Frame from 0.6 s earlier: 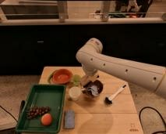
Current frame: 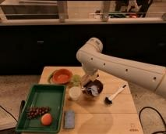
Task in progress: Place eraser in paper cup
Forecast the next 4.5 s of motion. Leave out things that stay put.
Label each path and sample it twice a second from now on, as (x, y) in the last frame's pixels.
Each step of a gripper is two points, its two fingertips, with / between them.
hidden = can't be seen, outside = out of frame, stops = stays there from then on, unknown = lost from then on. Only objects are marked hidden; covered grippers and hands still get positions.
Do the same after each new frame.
wooden block eraser: (86, 80) (83, 82) (80, 84) (78, 86) (76, 88) (75, 90) (74, 91) (74, 93) (72, 93) (72, 93)
robot's right gripper: (89, 76)/(88, 75) (85, 77)/(83, 76) (82, 79)/(81, 78) (79, 81)/(78, 81) (77, 83)/(75, 83) (75, 84)/(74, 84) (75, 86)/(74, 85) (74, 87)/(73, 87) (76, 88)/(68, 88) (82, 88)/(64, 87)

